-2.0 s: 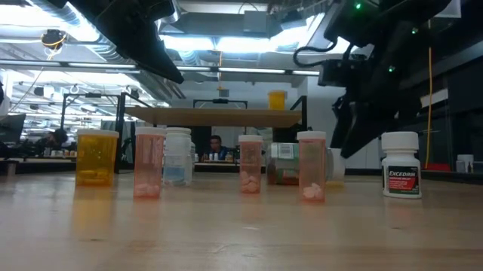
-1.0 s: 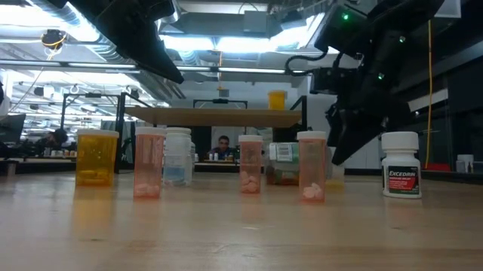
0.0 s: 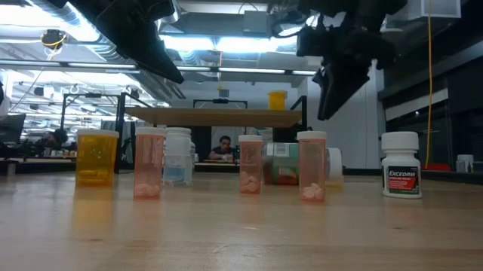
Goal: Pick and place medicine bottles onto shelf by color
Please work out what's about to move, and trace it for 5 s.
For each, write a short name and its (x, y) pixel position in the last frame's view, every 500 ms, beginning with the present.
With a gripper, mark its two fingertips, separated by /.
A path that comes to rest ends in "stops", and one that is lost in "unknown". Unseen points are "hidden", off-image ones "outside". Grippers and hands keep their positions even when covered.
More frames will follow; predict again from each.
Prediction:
large green-label bottle: (301, 163) (302, 164) (301, 163) (308, 159) (348, 140) (387, 120) (444, 125) hidden hidden hidden hidden
robot's right gripper: (325, 120)/(321, 122) (335, 134)/(327, 137) (338, 165)/(328, 163) (336, 180)/(329, 177) (354, 140)/(345, 141) (437, 101)/(424, 110) outside/(481, 106) outside outside outside (414, 111)/(396, 121)

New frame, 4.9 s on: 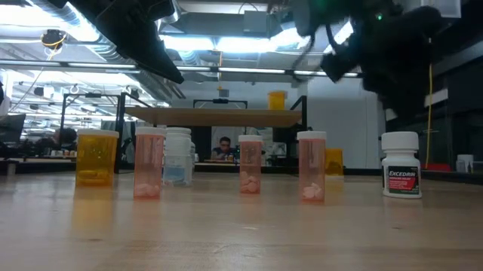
white Excedrin bottle: (401, 165) (401, 165) (391, 155) (382, 145) (361, 129) (325, 105) (289, 82) (282, 86) (282, 94) stops
robot's right gripper: (422, 114)/(409, 122) (399, 119)/(372, 120) (423, 146)/(388, 147) (409, 153)/(390, 153) (335, 84)/(325, 83) (267, 43)/(269, 41) (284, 69)/(282, 71) (284, 85)/(282, 88) (285, 87)/(282, 91) (306, 78)/(303, 80) (326, 76)/(330, 82)

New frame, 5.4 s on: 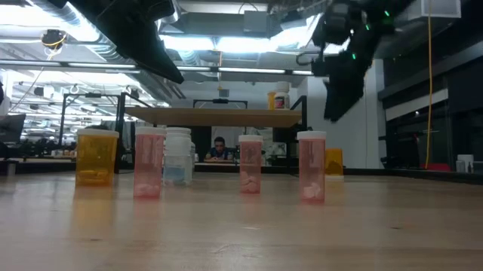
amber pill bottle with white cap: (334, 163) (334, 163) (334, 163) (335, 162) (342, 158) (356, 159) (356, 165) (345, 171) stops
robot's right gripper: (325, 121)/(332, 125) (329, 148)/(338, 145) (325, 158)/(335, 155) (326, 157)/(332, 158) (341, 147)/(344, 153) (355, 147)/(358, 160) (344, 146)/(351, 166) (330, 142)/(334, 157) (314, 120)/(325, 131) (320, 150)/(334, 156) (351, 179)/(357, 176)

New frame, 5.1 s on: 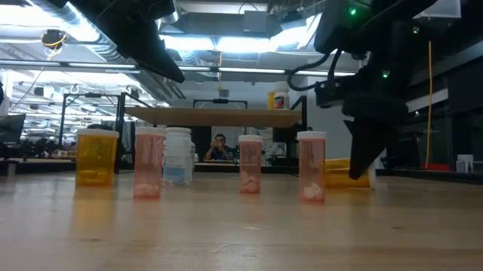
amber pill bottle with white cap: (347, 173) (363, 167) (384, 133) (439, 132) (480, 145) (481, 158) (481, 167) (475, 176) (474, 176) (475, 176) (479, 176)
robot's right gripper: (353, 180)/(356, 177) (370, 182)/(368, 180) (387, 130)/(381, 131) (457, 132)/(447, 135) outside outside outside outside outside/(464, 173) outside (481, 174)/(464, 167)

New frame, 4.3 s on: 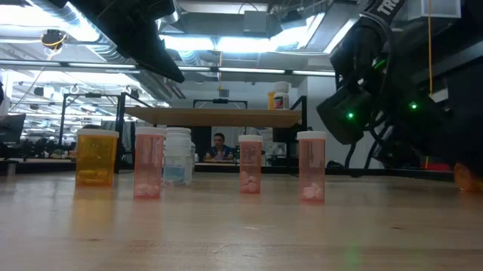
robot's right gripper: outside outside/(469, 175) outside outside outside outside outside outside outside outside outside

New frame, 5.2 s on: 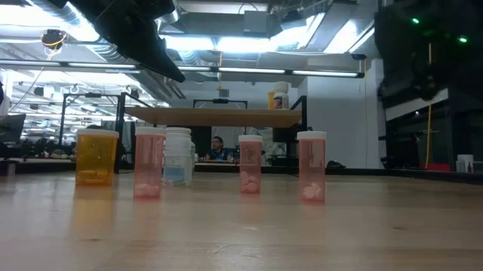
amber pill bottle with white cap: hidden hidden (405, 175) (363, 174) (295, 170) (256, 168) (232, 167) (215, 167) (215, 167) (220, 167) (224, 167)
robot's left gripper: (184, 79)/(180, 75) (184, 79)/(180, 75) (184, 79)/(180, 75) (184, 79)/(180, 75) (184, 79)/(180, 75) (194, 65)/(196, 54) (199, 64)/(206, 53) (174, 95)/(188, 92) (176, 110)/(189, 107) (173, 119)/(185, 113) (170, 121)/(181, 114)
robot's right gripper: outside outside (450, 189)/(457, 186) (416, 185)/(425, 185) (354, 172)/(368, 171) (332, 164)/(344, 167) stops

